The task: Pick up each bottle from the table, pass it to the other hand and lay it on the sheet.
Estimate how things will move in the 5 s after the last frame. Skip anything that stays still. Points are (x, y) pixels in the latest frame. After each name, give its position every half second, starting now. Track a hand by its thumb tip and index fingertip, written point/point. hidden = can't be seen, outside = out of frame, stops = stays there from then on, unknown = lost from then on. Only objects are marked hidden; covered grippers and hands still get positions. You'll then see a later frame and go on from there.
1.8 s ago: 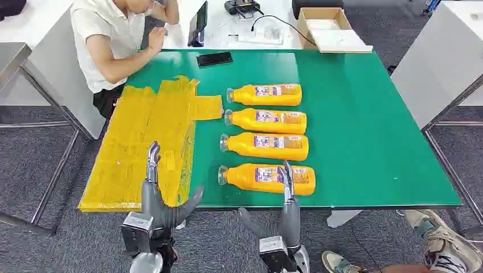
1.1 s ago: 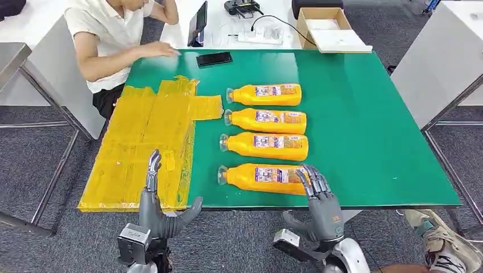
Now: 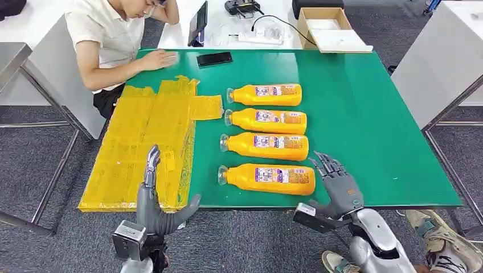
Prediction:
orange detergent bottle: (269, 179) (269, 179) (269, 179) (269, 179) (271, 180) (274, 181) (272, 178) (261, 168) (251, 159) (230, 158) (198, 169)
left robot hand: (198, 195)/(156, 146) (200, 194)/(158, 144) (203, 194)/(163, 143) (203, 193)/(162, 143) (203, 192)/(163, 142) (203, 192)/(163, 141) (203, 191)/(166, 141) (202, 189)/(170, 142) (202, 187)/(175, 143) (205, 190)/(175, 145) (211, 193)/(174, 142)
right robot hand: (309, 202)/(310, 158) (302, 207)/(300, 163) (290, 205)/(285, 165) (286, 203)/(280, 162) (288, 201)/(281, 163) (291, 199)/(283, 165) (287, 196)/(282, 162) (273, 190)/(276, 153) (260, 184)/(270, 144) (240, 185)/(251, 143) (217, 197)/(219, 155)
human hand on the left: (168, 51)/(177, 54) (145, 46)/(152, 50) (155, 33)/(162, 37) (169, 34)/(175, 39) (173, 41)/(179, 45) (176, 48)/(181, 52) (170, 55)/(176, 59) (153, 61)/(159, 66) (136, 67)/(143, 72) (129, 63)/(136, 68) (148, 53)/(155, 58)
human hand on the right: (152, 10)/(155, 2) (152, 10)/(155, 2) (147, 9)/(145, 2) (147, 9)/(144, 2) (146, 8)/(144, 2) (145, 7)/(144, 1) (145, 7)/(143, 1) outside outside outside outside

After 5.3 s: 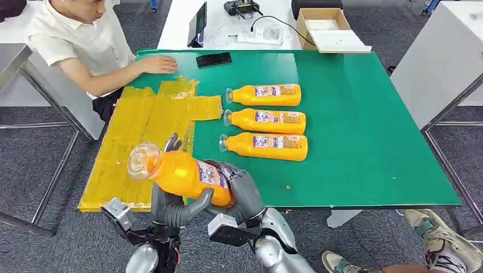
orange detergent bottle: (185, 176) (178, 178) (173, 181) (165, 173) (151, 159) (136, 152) (138, 155) (143, 160) (147, 164) stops
orange detergent bottle: (266, 146) (266, 146) (266, 146) (266, 146) (266, 146) (266, 146) (267, 150) (269, 155) (274, 169) stops
left robot hand: (210, 190)/(176, 135) (212, 193)/(188, 139) (205, 197)/(196, 157) (195, 184)/(184, 155) (171, 171)/(142, 143) (151, 168)/(140, 137) (152, 172)/(149, 138) (158, 176)/(159, 142) (163, 183)/(172, 142) (174, 184)/(178, 139) (174, 177)/(171, 127)
right robot hand: (207, 205)/(205, 161) (201, 210)/(198, 162) (195, 213)/(196, 165) (199, 228)/(210, 165) (259, 215)/(282, 151) (282, 204)/(310, 144) (279, 199)/(305, 141) (274, 194)/(296, 139) (272, 190)/(291, 138) (275, 190)/(295, 139) (274, 192)/(293, 141)
human hand on the left: (168, 57)/(177, 62) (195, 54)/(205, 57) (209, 55)/(218, 60) (203, 60)/(211, 65) (204, 57)/(215, 65) (205, 58)/(215, 64) (213, 89)/(224, 96) (224, 128)/(234, 137) (234, 142)/(240, 152) (226, 80)/(232, 85) (208, 56)/(216, 58)

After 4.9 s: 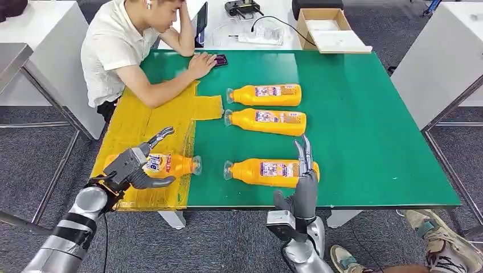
orange detergent bottle: (150, 166) (150, 166) (150, 166) (150, 166) (150, 166) (150, 166) (150, 166) (150, 166) (150, 166) (150, 158) (155, 94)
orange detergent bottle: (274, 173) (274, 173) (274, 173) (274, 173) (274, 173) (272, 173) (267, 170) (260, 171) (262, 155) (270, 149) (242, 148)
left robot hand: (174, 178)/(173, 129) (173, 173)/(166, 120) (170, 166)/(154, 111) (165, 155)/(137, 100) (163, 151)/(132, 96) (164, 149)/(133, 96) (164, 146)/(134, 93) (157, 141)/(117, 89) (128, 146)/(67, 101) (136, 159)/(86, 108) (199, 192)/(174, 127)
right robot hand: (277, 192)/(296, 141) (264, 193)/(283, 143) (261, 195)/(278, 146) (273, 196)/(283, 152) (286, 194)/(291, 156) (290, 191)/(292, 155) (287, 190)/(286, 156) (283, 192)/(282, 160) (281, 185)/(293, 150) (284, 183)/(303, 149) (257, 184)/(277, 145)
human hand on the left: (208, 56)/(217, 57) (208, 57)/(216, 60) (207, 57)/(215, 61) (206, 56)/(214, 59) (204, 56)/(211, 61) (201, 56)/(209, 61) (199, 56)/(207, 60) (201, 55)/(210, 57) (202, 59)/(211, 64) (157, 147)/(161, 155) (163, 85)/(160, 97)

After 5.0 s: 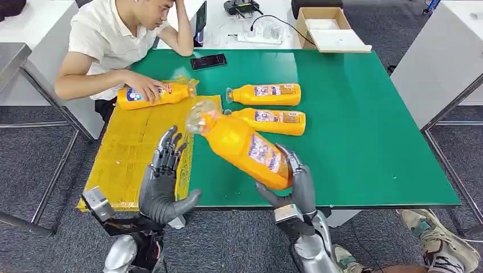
orange detergent bottle: (242, 148) (216, 160) (189, 172) (177, 179) (179, 183) (180, 179) (160, 152) (122, 136) (140, 144) (162, 156) (166, 164)
left robot hand: (199, 192)/(174, 127) (197, 191)/(173, 125) (195, 190)/(172, 122) (191, 192)/(179, 133) (192, 196)/(187, 149) (198, 190)/(173, 155) (180, 166)/(147, 135) (148, 147)/(149, 113) (155, 160)/(164, 125) (177, 173)/(183, 140) (184, 179)/(190, 141)
right robot hand: (257, 184)/(277, 145) (233, 196)/(250, 155) (209, 207)/(223, 165) (198, 214)/(210, 171) (196, 219)/(208, 171) (204, 222)/(218, 167) (243, 211)/(262, 160) (305, 195)/(328, 143) (303, 194)/(326, 143) (300, 191)/(321, 142) (300, 188)/(320, 140)
human hand on the left: (163, 85)/(160, 97) (176, 73)/(177, 82) (188, 60)/(194, 67) (195, 56)/(204, 62) (197, 56)/(206, 61) (196, 57)/(204, 62) (195, 56)/(203, 62) (200, 52)/(210, 56) (202, 56)/(211, 61) (203, 57)/(214, 61) (211, 74)/(220, 80)

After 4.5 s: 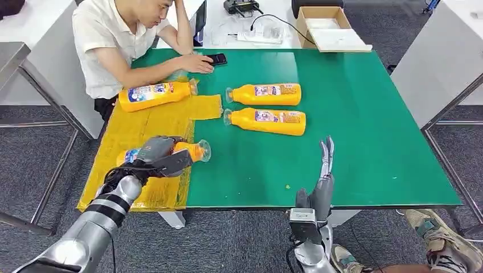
orange detergent bottle: (162, 156) (166, 164) (171, 172) (174, 177) (174, 178) (174, 178) (169, 162) (155, 127) (150, 116) stops
orange detergent bottle: (267, 121) (267, 121) (267, 121) (270, 127) (277, 141) (279, 162) (280, 172) (281, 173) (281, 173) (276, 171) (270, 169)
left robot hand: (177, 173)/(183, 140) (184, 179)/(190, 141) (190, 185)/(197, 143) (194, 181)/(197, 135) (195, 163)/(186, 112) (192, 154)/(176, 101) (179, 159)/(155, 110) (181, 170)/(152, 120) (183, 169)/(153, 118) (185, 165)/(155, 115) (186, 161)/(157, 112)
right robot hand: (300, 191)/(321, 142) (300, 188)/(320, 140) (299, 186)/(318, 138) (299, 185)/(317, 137) (300, 185)/(318, 138) (300, 185)/(318, 138) (280, 194)/(299, 146) (294, 199)/(303, 155) (302, 194)/(307, 155) (299, 191)/(302, 154) (295, 188)/(295, 154)
human hand on the left: (203, 57)/(214, 61) (211, 74)/(220, 80) (219, 92)/(226, 99) (228, 111)/(233, 119) (238, 132)/(243, 142) (239, 147)/(239, 164) (209, 149)/(209, 167) (185, 118)/(188, 132) (177, 100)/(181, 119) (162, 115)/(164, 132) (145, 135)/(145, 149)

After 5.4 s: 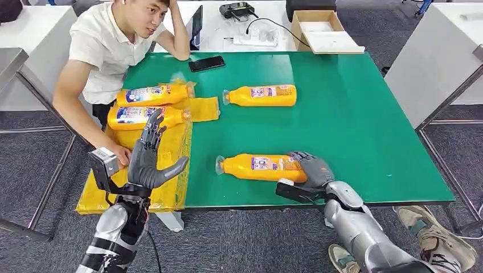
orange detergent bottle: (265, 167) (266, 168) (252, 164) (255, 153) (261, 142) (262, 131) (195, 161) (176, 179) (175, 183) (175, 190) (179, 176)
left robot hand: (187, 158)/(159, 110) (186, 159)/(159, 111) (168, 145)/(125, 99) (169, 149)/(124, 101) (181, 167)/(141, 113) (200, 189)/(166, 127) (221, 198)/(177, 143) (208, 201)/(179, 129) (198, 208)/(191, 144) (196, 214)/(190, 164) (199, 199)/(173, 161)
right robot hand: (291, 186)/(289, 154) (291, 186)/(288, 155) (282, 187)/(282, 152) (280, 178)/(289, 144) (276, 175)/(295, 141) (267, 171)/(297, 138) (219, 201)/(235, 155) (201, 216)/(214, 169) (199, 218)/(211, 172) (199, 225)/(211, 170) (228, 213)/(243, 158)
human hand on the left: (131, 152)/(130, 163) (131, 152)/(131, 163) (120, 153)/(116, 167) (117, 146)/(112, 159) (124, 119)/(122, 129) (134, 87)/(135, 93) (146, 59)/(149, 62) (171, 57)/(177, 60) (194, 57)/(199, 61) (198, 57)/(204, 63) (225, 74)/(229, 80)

